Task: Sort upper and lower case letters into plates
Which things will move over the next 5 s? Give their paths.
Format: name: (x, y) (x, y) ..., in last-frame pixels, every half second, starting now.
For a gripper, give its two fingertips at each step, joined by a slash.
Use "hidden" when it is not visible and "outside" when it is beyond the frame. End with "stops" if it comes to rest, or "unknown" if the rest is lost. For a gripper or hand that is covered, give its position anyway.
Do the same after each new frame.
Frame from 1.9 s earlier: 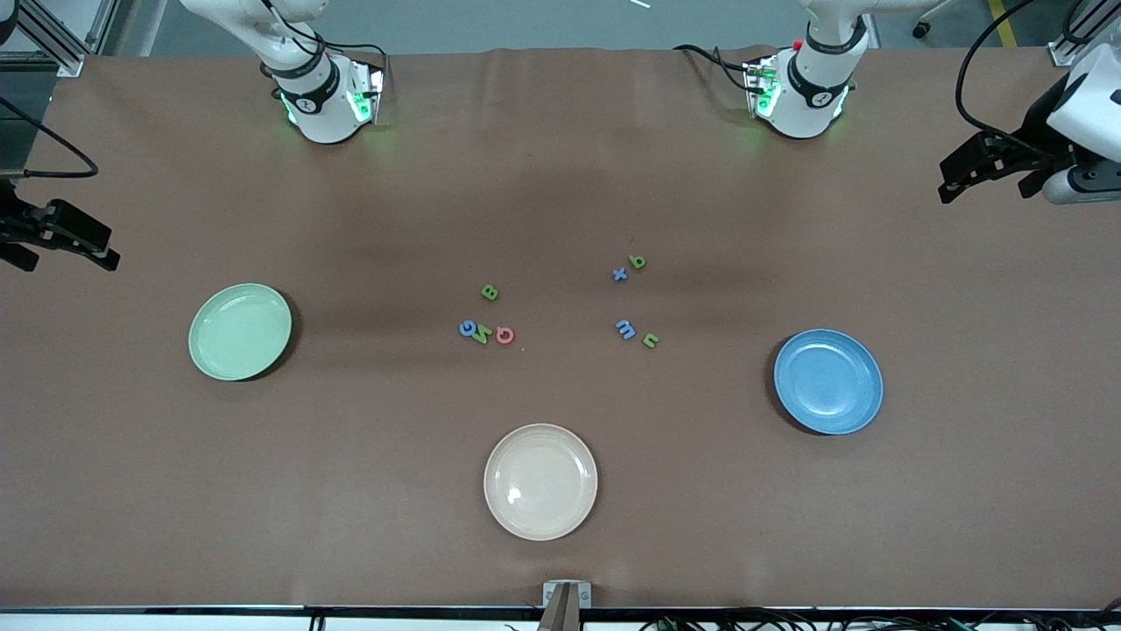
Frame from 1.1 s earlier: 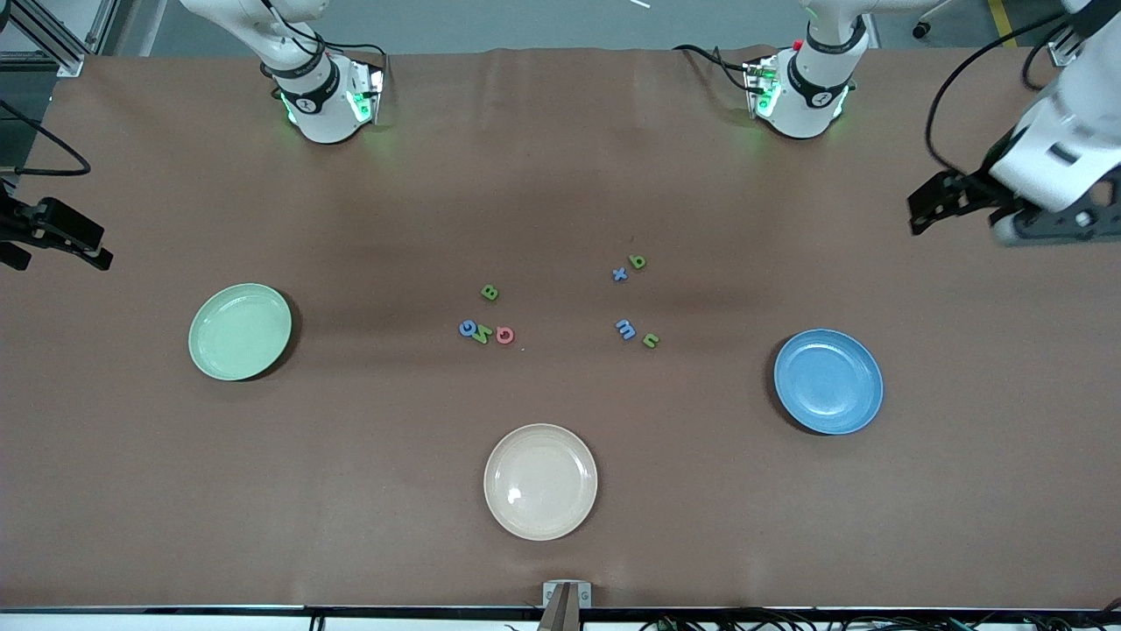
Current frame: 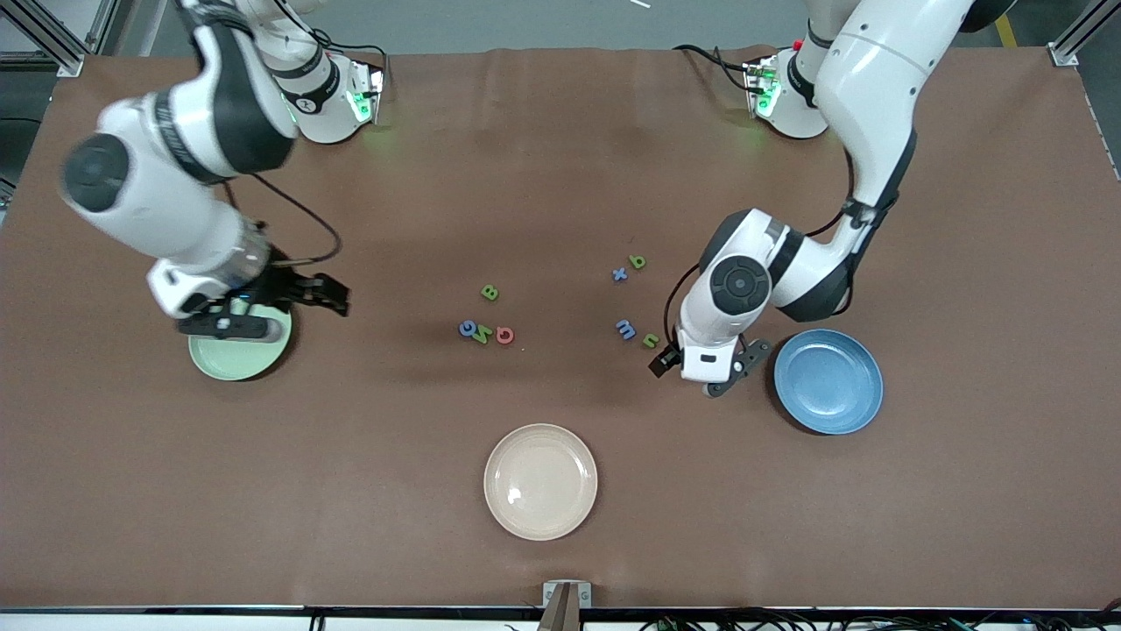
green letter u: (650, 340) hidden hidden hidden hidden hidden hidden hidden hidden hidden (851, 382)
robot's left gripper: (662, 367)/(696, 336) (639, 366)/(662, 338) (643, 350)/(662, 326) (646, 347)/(658, 332) (649, 347)/(657, 337) (694, 359)/(701, 349) (797, 381)/(806, 370) (842, 384)/(851, 375) (843, 395)/(863, 374) (783, 389)/(819, 359) (675, 357)/(714, 332)
robot's right gripper: (294, 309)/(347, 311) (414, 313)/(460, 326) (449, 306)/(494, 316) (448, 294)/(486, 316) (460, 290)/(495, 313) (478, 283)/(512, 303) (478, 288)/(512, 304) (484, 296)/(501, 303) (485, 296)/(499, 302) (437, 293)/(453, 298) (264, 311)/(282, 310)

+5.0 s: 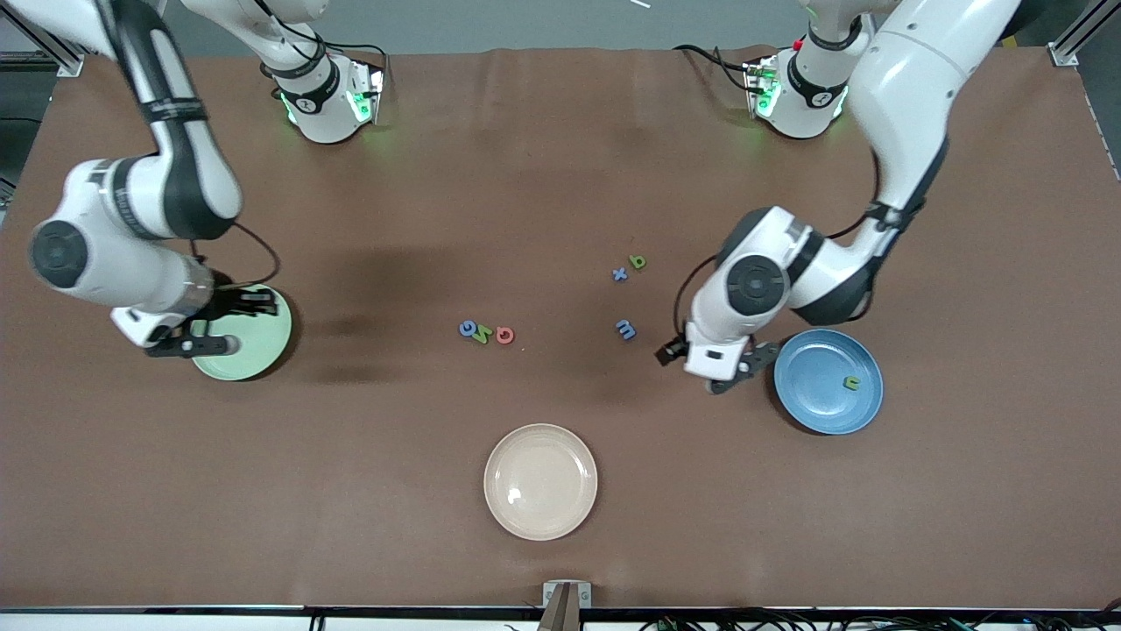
blue letter m: (625, 330) hidden hidden hidden hidden hidden hidden (830, 380) hidden hidden hidden
robot's left gripper: (667, 355)/(706, 331) (620, 342)/(651, 321) (616, 340)/(639, 321) (613, 337)/(629, 323) (624, 346)/(633, 337) (706, 377)/(715, 367) (806, 391)/(814, 380) (829, 385)/(837, 374) (817, 393)/(838, 364) (759, 356)/(792, 322) (678, 310)/(707, 282)
robot's right gripper: (254, 312)/(272, 311) (209, 323)/(225, 320) (244, 324)/(259, 322) (236, 324)/(265, 319) (225, 307)/(272, 305) (317, 302)/(363, 316) (427, 304)/(452, 342) (469, 304)/(480, 347) (500, 302)/(509, 345) (499, 316)/(506, 356) (502, 322)/(508, 351)

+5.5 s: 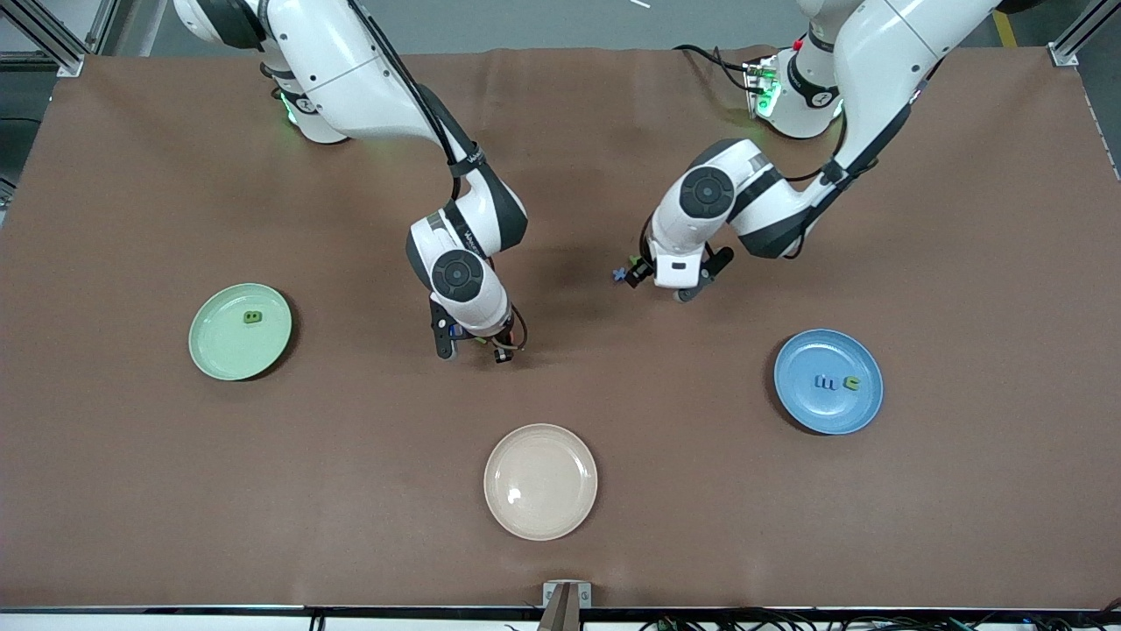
green letter p: (638, 261) hidden hidden hidden hidden hidden hidden (813, 354) stops
robot's left gripper: (636, 279)/(661, 254) (627, 268)/(649, 249) (628, 269)/(648, 252) (630, 267)/(639, 259) (658, 306)/(667, 297) (744, 347)/(755, 338) (818, 363)/(830, 352) (795, 369)/(830, 339) (676, 320)/(712, 293) (612, 281)/(641, 268) (605, 278)/(627, 269)
robot's right gripper: (505, 329)/(509, 346) (506, 330)/(509, 346) (486, 319)/(490, 336) (380, 304)/(391, 318) (278, 315)/(292, 323) (252, 341)/(267, 346) (257, 344)/(274, 349) (230, 322)/(270, 335) (304, 297)/(342, 322) (408, 305)/(425, 348) (445, 314)/(444, 359)

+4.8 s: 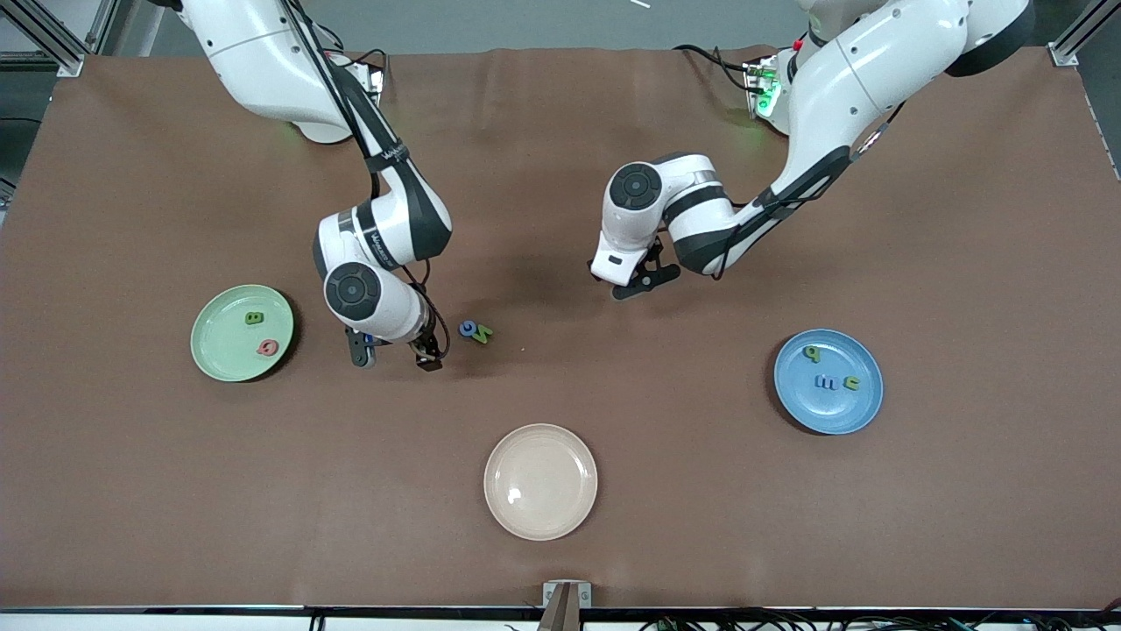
green letter N: (483, 333) (483, 333) (483, 333) hidden hidden hidden hidden hidden hidden (229, 335) (221, 326)
robot's left gripper: (609, 278)/(634, 268) (606, 278)/(628, 270) (610, 276)/(620, 272) (664, 339)/(673, 331) (777, 385)/(786, 375) (834, 391)/(845, 379) (850, 403)/(890, 375) (907, 400)/(962, 378) (962, 360)/(1029, 344) (967, 319)/(1039, 307) (985, 253)/(1058, 238)
robot's right gripper: (430, 310)/(439, 355) (466, 316)/(458, 360) (488, 317)/(480, 356) (489, 321)/(482, 352) (489, 324)/(483, 351) (488, 330)/(485, 345) (478, 325)/(476, 341) (387, 320)/(390, 337) (274, 321)/(285, 333) (226, 332)/(241, 337) (215, 320)/(230, 324)

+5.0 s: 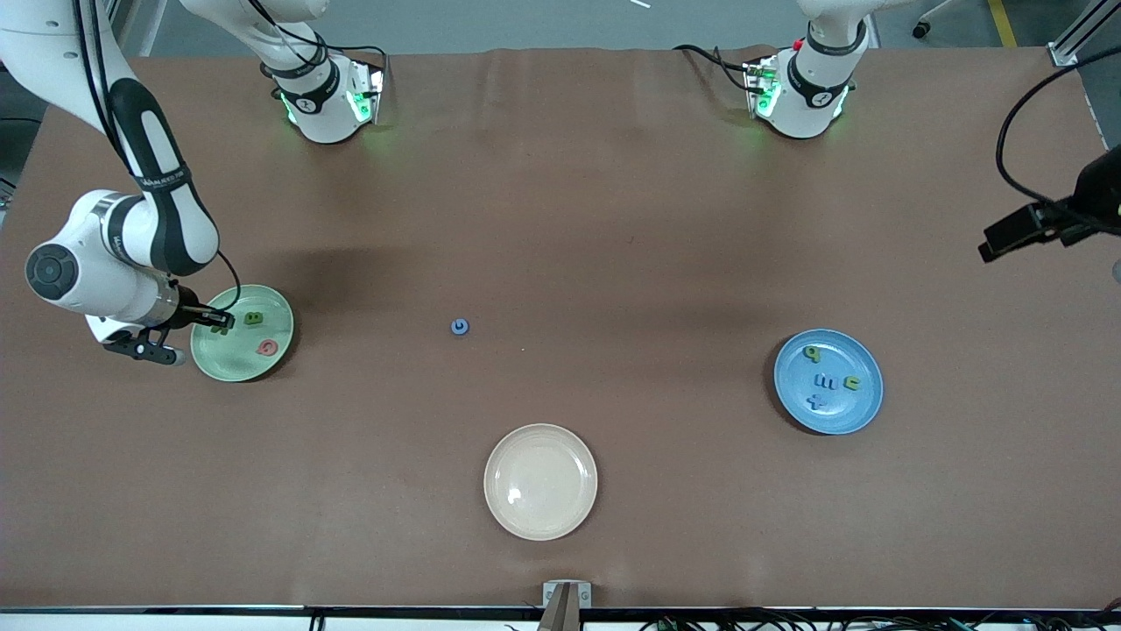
robot's left gripper: (985, 258)/(1057, 243) (1000, 212)/(1073, 200) (993, 204)/(1067, 193) (958, 206)/(1032, 200) (958, 207)/(1032, 200) (955, 207)/(1028, 200) (953, 205)/(1025, 198) (952, 205)/(1024, 198) (944, 206)/(1017, 200) stops
robot's right gripper: (214, 321)/(229, 324) (221, 324)/(236, 326) (207, 326)/(248, 331) (239, 326)/(287, 325) (345, 319)/(389, 326) (425, 316)/(467, 323) (443, 316)/(483, 323) (448, 320)/(479, 325) (451, 325)/(472, 328) (453, 327)/(469, 330) (394, 330)/(411, 333)

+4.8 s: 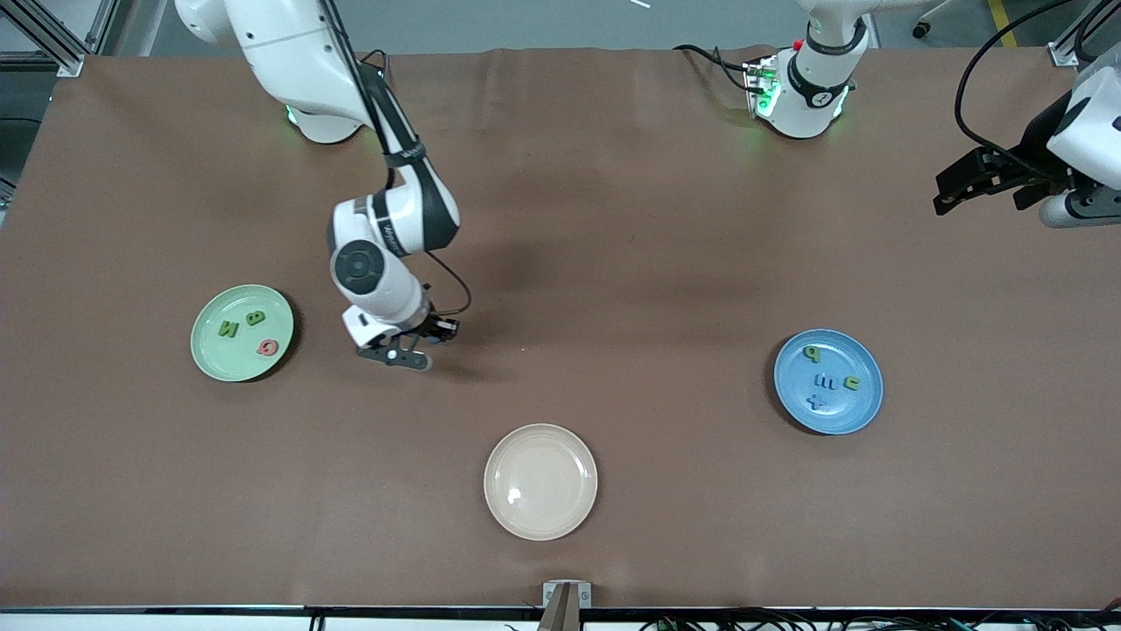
robot's right gripper: (426, 333)/(443, 336) (324, 325)/(341, 325) (235, 334)/(253, 332) (218, 348)/(236, 346) (229, 355)/(246, 352) (229, 358)/(254, 353) (209, 352)/(254, 344) (190, 296)/(246, 295) (109, 257)/(180, 255) (69, 245)/(142, 246) (65, 253)/(136, 252)

